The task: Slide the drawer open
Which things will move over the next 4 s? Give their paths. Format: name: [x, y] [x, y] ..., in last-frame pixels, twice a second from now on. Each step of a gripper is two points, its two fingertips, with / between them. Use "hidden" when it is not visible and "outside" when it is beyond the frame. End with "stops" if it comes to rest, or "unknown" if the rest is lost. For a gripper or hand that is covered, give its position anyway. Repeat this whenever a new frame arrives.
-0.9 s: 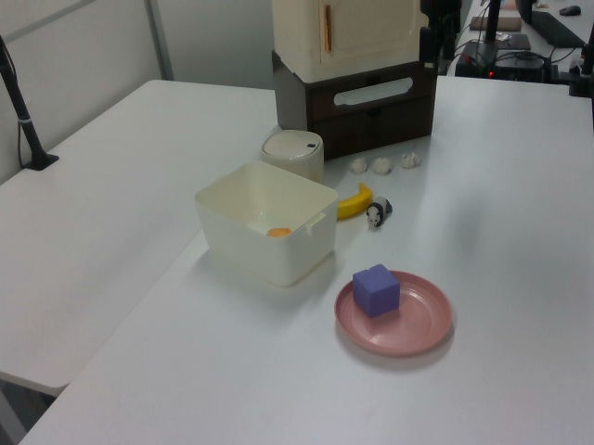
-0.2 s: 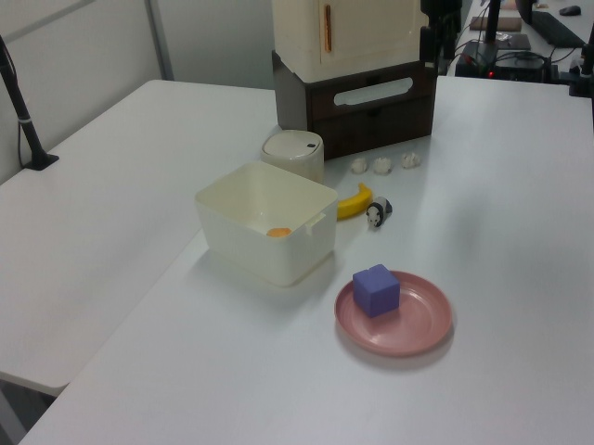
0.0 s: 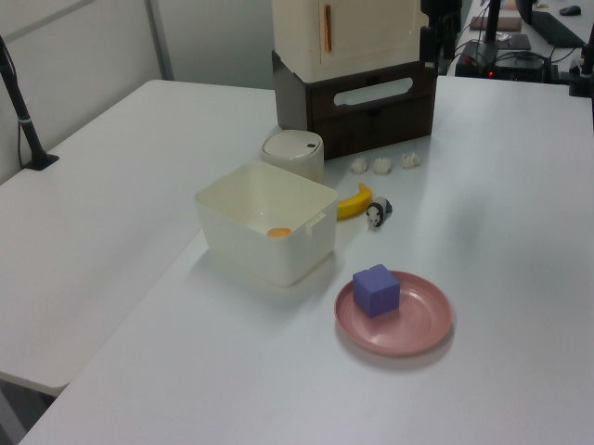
dark brown drawer: [372, 91] [372, 91] [372, 91] [372, 91] [372, 91] [372, 91] [372, 91] [374, 93] [380, 100]
gripper: [448, 58]/[432, 76] [448, 59]/[432, 76] [443, 61]/[437, 79] [414, 73]/[419, 92] [386, 89]/[390, 110] [380, 91]/[382, 110] [379, 99]/[380, 112] [377, 97]/[378, 107] [380, 106]/[383, 115]

